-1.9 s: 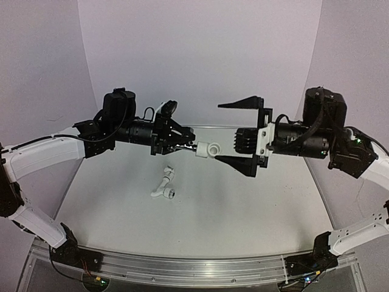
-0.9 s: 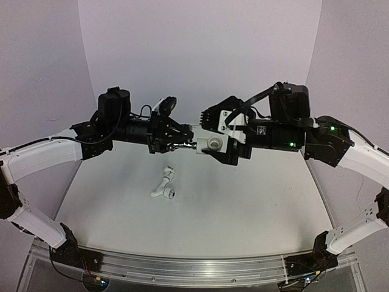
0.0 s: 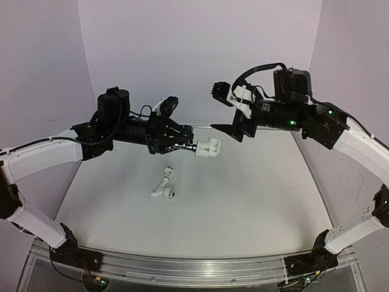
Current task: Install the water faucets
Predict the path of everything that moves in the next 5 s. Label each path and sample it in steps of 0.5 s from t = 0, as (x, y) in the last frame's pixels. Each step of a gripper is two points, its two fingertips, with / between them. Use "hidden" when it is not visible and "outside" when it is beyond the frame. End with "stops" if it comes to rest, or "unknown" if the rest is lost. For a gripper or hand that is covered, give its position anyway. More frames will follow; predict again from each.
white plastic elbow fitting: (208, 148) (210, 139) (212, 140) (209, 143) (203, 141) (200, 134) (197, 137) (196, 149) (200, 145) stops
chrome faucet: (184, 139) (184, 133) (186, 132) (185, 134) (180, 126) (175, 119) (172, 121) (173, 131) (176, 131) (179, 131) (179, 132)
robot's left gripper: (192, 142)/(192, 136) (194, 133)/(193, 125) (196, 135)/(195, 127) (195, 137)/(195, 131) (191, 129)/(191, 126) (188, 120)/(188, 120) (184, 115)/(185, 117) (180, 133)/(182, 132) (181, 128)/(182, 122) (188, 135)/(189, 128) (188, 136)/(190, 128)
robot's right gripper: (212, 125)/(221, 94) (228, 154)/(230, 117) (212, 151)/(211, 130) (207, 147)/(208, 135) (201, 147)/(204, 133) (198, 141)/(202, 130) (195, 132)/(198, 130) (227, 103)/(239, 73) (218, 163)/(219, 133) (208, 148)/(209, 131) (206, 154)/(206, 140)

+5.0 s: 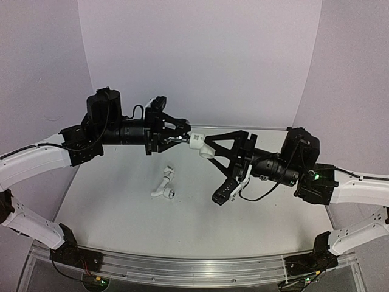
white plastic elbow fitting: (202, 145) (202, 143) (200, 140) (197, 139) (194, 137) (192, 132) (207, 146) (207, 148) (201, 135) (196, 129) (190, 128)
chrome faucet: (179, 132) (181, 130) (176, 129) (171, 129) (167, 129) (165, 126) (183, 140) (182, 139) (175, 120) (169, 115) (161, 115)
robot's left gripper: (188, 136)/(190, 128) (189, 134)/(191, 128) (185, 125)/(186, 122) (181, 127)/(183, 127) (176, 130)/(179, 132) (173, 127)/(175, 123) (192, 143)/(193, 136) (193, 142)/(194, 135) (189, 127)/(188, 122) (185, 117)/(184, 114) (176, 114)/(176, 113)
robot's right gripper: (206, 154)/(206, 140) (205, 152)/(206, 140) (201, 141)/(204, 128) (203, 135)/(206, 131) (201, 124)/(207, 129) (226, 120)/(239, 81) (216, 158)/(218, 125) (212, 157)/(211, 138) (203, 143)/(205, 128) (198, 136)/(202, 124) (193, 127)/(196, 126)

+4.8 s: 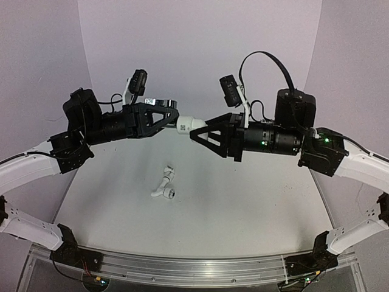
white plastic elbow fitting: (191, 127) (188, 129) (194, 138) (200, 144) (204, 148) (202, 143) (199, 136) (198, 138) (198, 138) (203, 141) (208, 148)
chrome faucet: (163, 114) (157, 118) (164, 125) (173, 131) (179, 136) (176, 130) (172, 123) (170, 130) (170, 132) (176, 136) (183, 140)
robot's left gripper: (178, 115)/(177, 113) (171, 115)/(173, 115) (173, 125)/(174, 122) (187, 138)/(188, 133) (189, 138)/(190, 133) (188, 133)/(189, 130) (186, 126)/(187, 125) (181, 130)/(182, 131) (176, 131)/(178, 131) (186, 136)/(187, 132) (196, 145)/(197, 139)
robot's right gripper: (193, 132)/(197, 127) (190, 122)/(194, 128) (223, 135)/(234, 95) (216, 160)/(217, 128) (206, 158)/(206, 142) (205, 154)/(206, 141) (199, 139)/(204, 127) (202, 127)/(204, 128) (208, 103)/(214, 100) (222, 158)/(223, 117) (214, 160)/(214, 139)

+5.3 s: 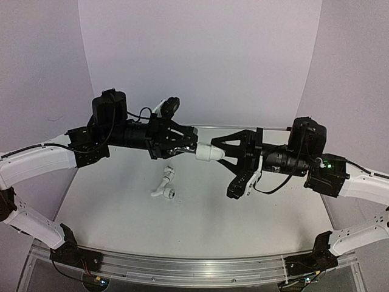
white plastic elbow fitting: (209, 152) (205, 136) (202, 133) (198, 135) (196, 139) (193, 149) (194, 150) (196, 146) (200, 150) (215, 159) (227, 168)
chrome faucet: (185, 142) (180, 123) (173, 121) (169, 125) (168, 127) (169, 132) (171, 134) (171, 133) (176, 137) (199, 150) (217, 162)
robot's left gripper: (196, 144)/(197, 139) (193, 128)/(192, 123) (187, 121)/(186, 117) (183, 127)/(183, 124) (180, 126)/(181, 124) (179, 135)/(181, 134) (181, 137)/(184, 136) (180, 135)/(184, 134) (175, 133)/(183, 128) (156, 129)/(166, 120) (150, 131)/(162, 120)
robot's right gripper: (212, 154)/(212, 143) (207, 143)/(209, 129) (202, 139)/(205, 128) (200, 141)/(203, 134) (200, 136)/(205, 128) (203, 145)/(210, 110) (189, 166)/(192, 142) (189, 155)/(192, 143) (194, 158)/(197, 146) (231, 152)/(236, 147) (225, 177)/(230, 172)

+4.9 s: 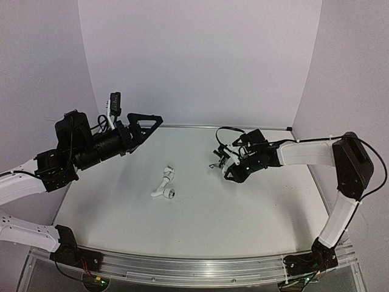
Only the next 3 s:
white plastic elbow fitting: (229, 167) (220, 172) (212, 183) (214, 187) stops
chrome faucet: (218, 161) (210, 164) (203, 174) (205, 176) stops
robot's left gripper: (150, 131)/(161, 120) (152, 134)/(165, 123) (148, 130)/(159, 119) (147, 129)/(158, 118) (148, 133)/(161, 122) (134, 132)/(153, 124) (118, 146)/(136, 135)
robot's right gripper: (226, 177)/(231, 172) (218, 182)/(223, 177) (209, 189)/(215, 184) (208, 190)/(216, 184) (205, 191)/(222, 178) (209, 155)/(228, 143) (268, 118)/(286, 117)

